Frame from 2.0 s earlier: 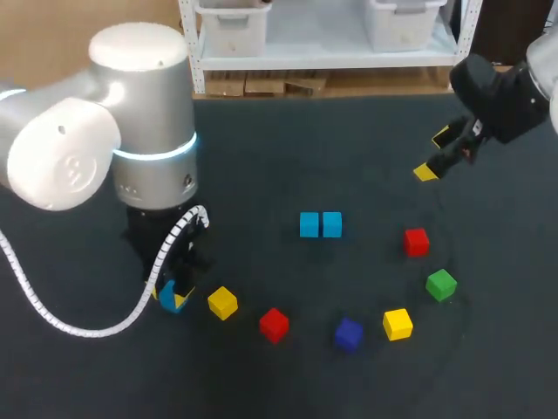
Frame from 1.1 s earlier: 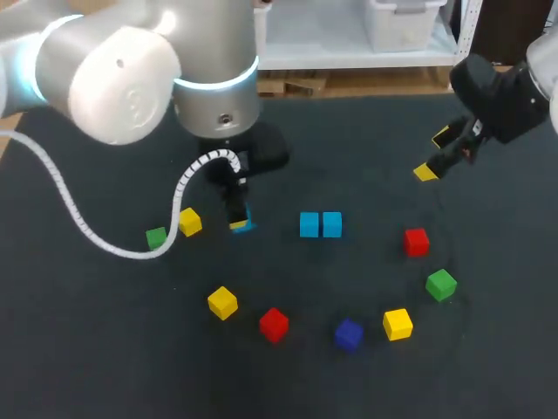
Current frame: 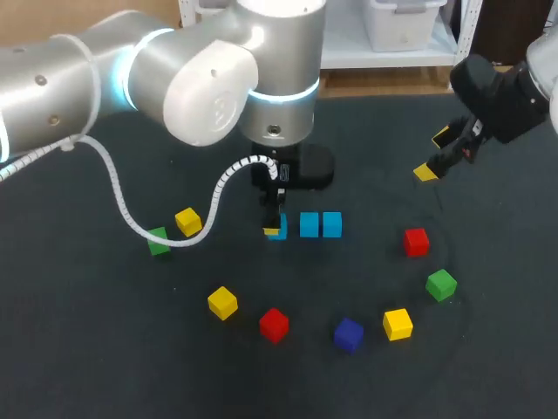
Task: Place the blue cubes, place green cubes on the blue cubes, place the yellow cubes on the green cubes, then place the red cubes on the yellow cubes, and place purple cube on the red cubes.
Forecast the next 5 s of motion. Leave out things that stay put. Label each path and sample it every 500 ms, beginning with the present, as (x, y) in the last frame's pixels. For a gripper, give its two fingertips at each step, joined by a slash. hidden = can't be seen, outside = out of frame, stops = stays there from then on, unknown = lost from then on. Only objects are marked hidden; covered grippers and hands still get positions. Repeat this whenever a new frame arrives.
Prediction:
robot's left gripper: (273, 217)/(272, 230) (279, 214)/(278, 226) (282, 216)/(281, 228) (283, 216)/(282, 227) (283, 219)/(282, 230) (282, 206)/(282, 239) (282, 213)/(283, 231) (282, 214)/(283, 230) (282, 213)/(283, 231) (281, 206)/(285, 237) (248, 183)/(266, 211)

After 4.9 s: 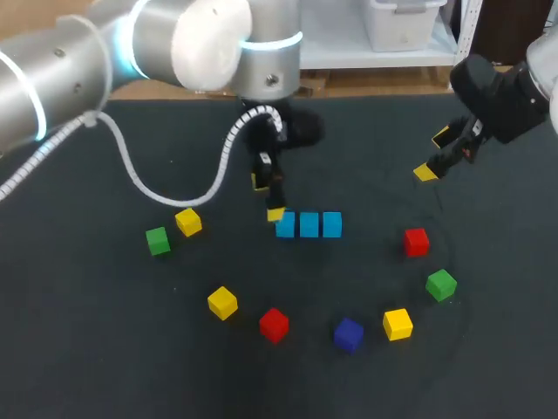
robot's left gripper: (260, 188)/(273, 216) (208, 195)/(234, 222) (164, 214)/(195, 243) (158, 222)/(188, 249) (146, 237)/(171, 270) (151, 225)/(164, 264) (149, 219)/(158, 256) (155, 229)/(163, 265) (152, 227)/(162, 263) (150, 235)/(158, 258) (154, 238)/(159, 250)

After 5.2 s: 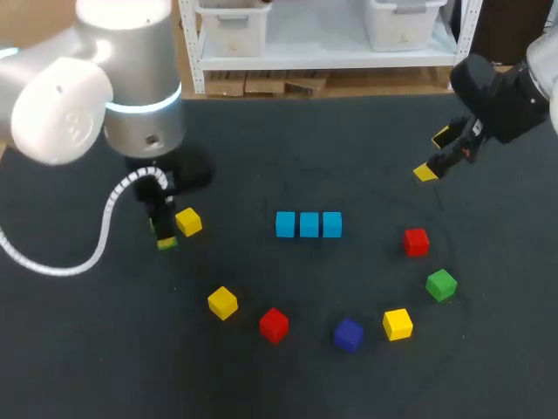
green cube: (164, 235) (207, 202) (254, 190) (280, 194) (292, 202) (294, 205) (295, 208) stops
robot's left gripper: (159, 231)/(163, 243) (201, 191)/(201, 205) (257, 180)/(254, 193) (281, 182)/(278, 194) (293, 197)/(291, 209) (291, 196)/(290, 208) (294, 203)/(294, 215) (293, 204)/(293, 216) (293, 201)/(292, 221) (289, 182)/(288, 216) (251, 164)/(253, 201)

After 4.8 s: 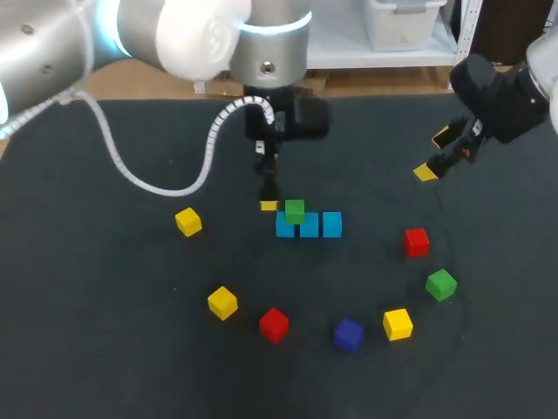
robot's left gripper: (269, 170)/(269, 206) (220, 157)/(226, 196) (167, 159)/(184, 200) (135, 151)/(158, 193) (140, 117)/(164, 161) (159, 86)/(182, 130) (161, 81)/(185, 125) (162, 79)/(189, 123) (157, 87)/(194, 124) (151, 85)/(191, 119) (150, 86)/(189, 120)

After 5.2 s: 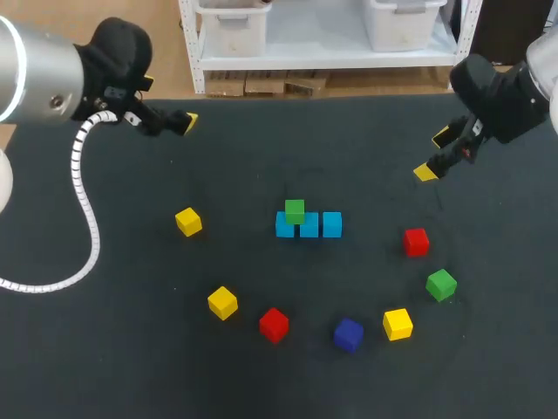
green cube: (441, 285) (441, 285) (441, 285) (441, 285) (442, 285) (443, 283) (438, 275) (403, 241) (371, 212) (347, 207) (334, 206)
robot's right gripper: (420, 175)/(437, 145) (432, 201)/(444, 166) (441, 257)/(443, 211) (428, 290)/(449, 250) (429, 286)/(462, 253) (431, 291)/(456, 268) (438, 284)/(446, 273) (407, 252)/(409, 238) (373, 218)/(368, 203) (345, 214)/(341, 200) (325, 211)/(323, 198)

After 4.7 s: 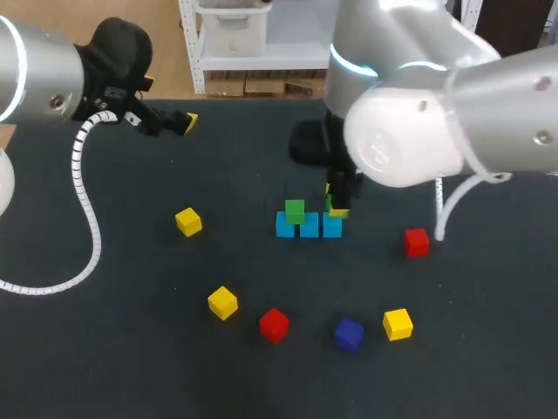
green cube: (337, 205) (332, 206) (327, 207) (322, 209) (324, 213) stops
robot's right gripper: (336, 213)/(334, 199) (323, 210)/(321, 198) (320, 213)/(319, 201) (320, 215)/(318, 202) (323, 219)/(321, 206) (321, 220)/(320, 207) (323, 223)/(321, 199) (325, 217)/(324, 204) (326, 221)/(324, 201) (327, 217)/(325, 204) (328, 222)/(325, 201)

